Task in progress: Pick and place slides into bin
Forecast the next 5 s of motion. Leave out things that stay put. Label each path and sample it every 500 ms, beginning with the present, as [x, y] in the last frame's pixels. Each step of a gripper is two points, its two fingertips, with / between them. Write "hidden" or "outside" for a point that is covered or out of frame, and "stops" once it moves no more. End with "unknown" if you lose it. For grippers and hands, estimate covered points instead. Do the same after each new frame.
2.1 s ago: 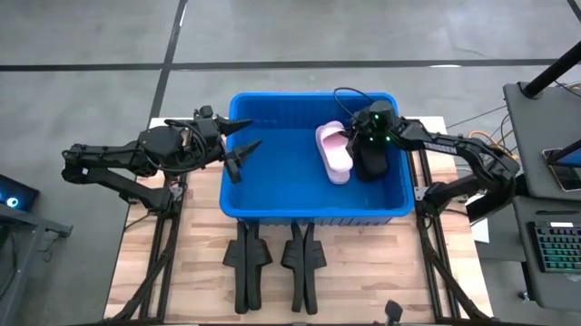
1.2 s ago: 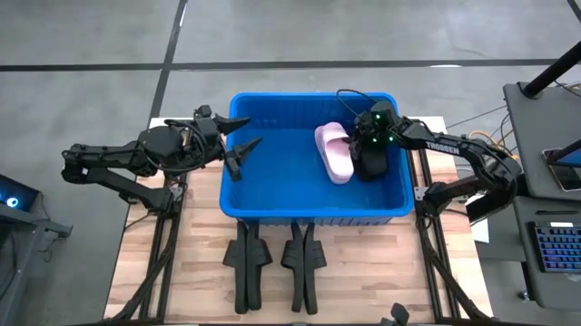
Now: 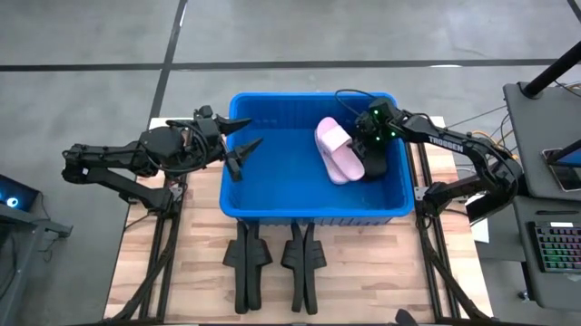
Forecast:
robot's left gripper: [252, 120]/[262, 137] [253, 120]/[262, 137] [252, 120]/[262, 137] [254, 121]/[264, 138] [258, 124]/[267, 142] [265, 149]/[265, 169] [263, 159]/[262, 178] stops
robot's right gripper: [346, 145]/[352, 137] [344, 148]/[349, 141] [349, 139]/[354, 131] [353, 130]/[356, 121] [369, 156]/[365, 145] [361, 193]/[357, 182] [348, 239]/[346, 224] [332, 273]/[335, 257] [326, 284]/[332, 270] [322, 271]/[329, 260] [321, 263]/[328, 254]

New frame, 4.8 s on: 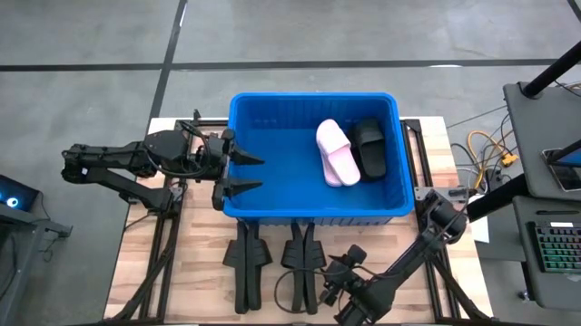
black slide sandal: [313, 267] [315, 267] [316, 268] [322, 265] [332, 256] [334, 239] [326, 201] [318, 187] [317, 197] [316, 194] [313, 180]
robot's left gripper: [264, 162]/[262, 182] [264, 163]/[262, 182] [264, 163]/[262, 182] [264, 163]/[262, 182] [264, 162]/[262, 182] [256, 160]/[252, 180] [238, 152]/[234, 172] [250, 163]/[247, 183] [266, 157]/[265, 180] [278, 167]/[275, 189] [275, 171]/[275, 174]
robot's right gripper: [321, 267]/[328, 256] [324, 259]/[327, 255] [326, 258]/[326, 258] [331, 256]/[331, 255] [341, 246]/[341, 246] [345, 227]/[345, 227] [335, 175]/[335, 175] [330, 165]/[330, 165] [319, 181]/[319, 181] [318, 176]/[318, 176] [314, 170]/[314, 169]

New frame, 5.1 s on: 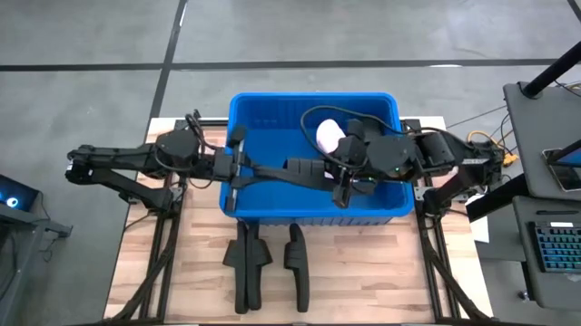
black slide sandal: [312, 177] [279, 160] [282, 190] [310, 208] [315, 211] [317, 206] [318, 197] [320, 178] [321, 160] [312, 154] [308, 152]
robot's left gripper: [273, 169]/[273, 172] [238, 167]/[238, 170] [238, 186]/[237, 188] [265, 199]/[264, 201] [270, 201]/[269, 203] [273, 200]/[272, 202] [276, 186]/[274, 189] [278, 155]/[276, 178] [251, 114]/[259, 139] [251, 117]/[259, 140] [251, 119]/[259, 142]
robot's right gripper: [313, 166]/[313, 165] [341, 147]/[343, 134] [358, 170]/[352, 145] [336, 189]/[327, 167] [325, 199]/[315, 180] [309, 199]/[301, 185] [305, 179]/[305, 179] [318, 171]/[318, 171] [319, 138]/[319, 138] [315, 126]/[315, 125] [310, 133]/[310, 133]

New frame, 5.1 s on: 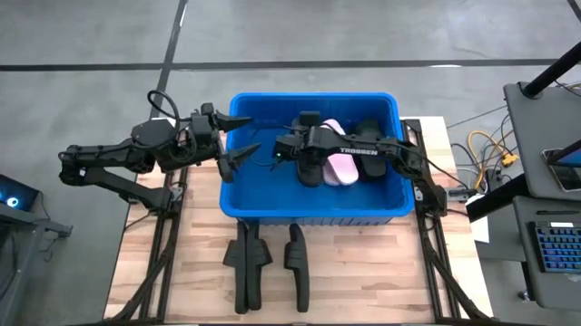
robot's right gripper: [309, 133]/[310, 132] [300, 129]/[300, 129] [299, 127]/[299, 126] [304, 129]/[304, 129] [308, 134]/[308, 133] [308, 130]/[308, 130] [306, 132]/[306, 132] [310, 138]/[310, 138] [308, 141]/[309, 138] [306, 151]/[309, 139] [307, 155]/[309, 141]

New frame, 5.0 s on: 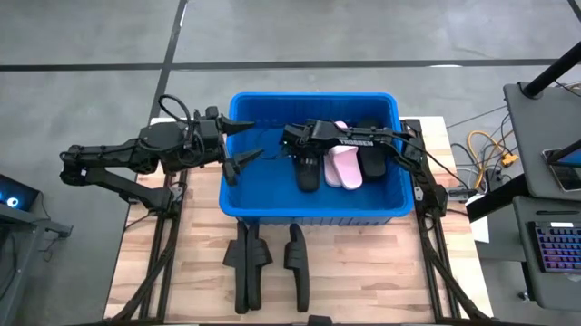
robot's left gripper: [255, 124]/[263, 147] [255, 124]/[263, 147] [246, 124]/[252, 149] [241, 125]/[245, 149] [260, 170]/[251, 195] [266, 187]/[257, 210] [274, 158]/[275, 180] [309, 173]/[313, 196] [306, 209]/[311, 229] [297, 237]/[307, 257] [285, 257]/[294, 279]
robot's right gripper: [307, 155]/[309, 141] [304, 153]/[307, 139] [276, 152]/[280, 139] [287, 149]/[286, 131] [333, 151]/[335, 127] [346, 243]/[338, 220] [341, 208]/[333, 197] [380, 150]/[379, 142] [388, 156]/[387, 149] [380, 157]/[379, 151] [380, 157]/[379, 151]

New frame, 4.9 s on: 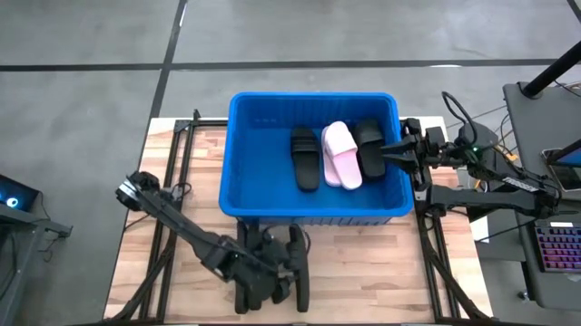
black slide sandal: [298, 266] [298, 266] [298, 266] [295, 266] [299, 265] [304, 264] [311, 255] [318, 236] [323, 223] [326, 218] [329, 213]
robot's left gripper: [290, 255]/[298, 277] [281, 259]/[289, 280] [283, 253]/[292, 273] [287, 246]/[293, 260] [297, 249]/[298, 250] [310, 263]/[310, 263] [312, 226]/[312, 226] [321, 208]/[321, 208] [324, 202]/[324, 202] [326, 201]/[326, 201] [330, 194]/[330, 194]
robot's right gripper: [380, 157]/[379, 151] [380, 157]/[379, 151] [380, 156]/[379, 152] [380, 156]/[379, 152] [380, 156]/[379, 152] [380, 156]/[379, 152] [379, 156]/[379, 152] [379, 184]/[373, 174] [379, 193]/[366, 174] [366, 201]/[351, 188] [360, 201]/[353, 193]

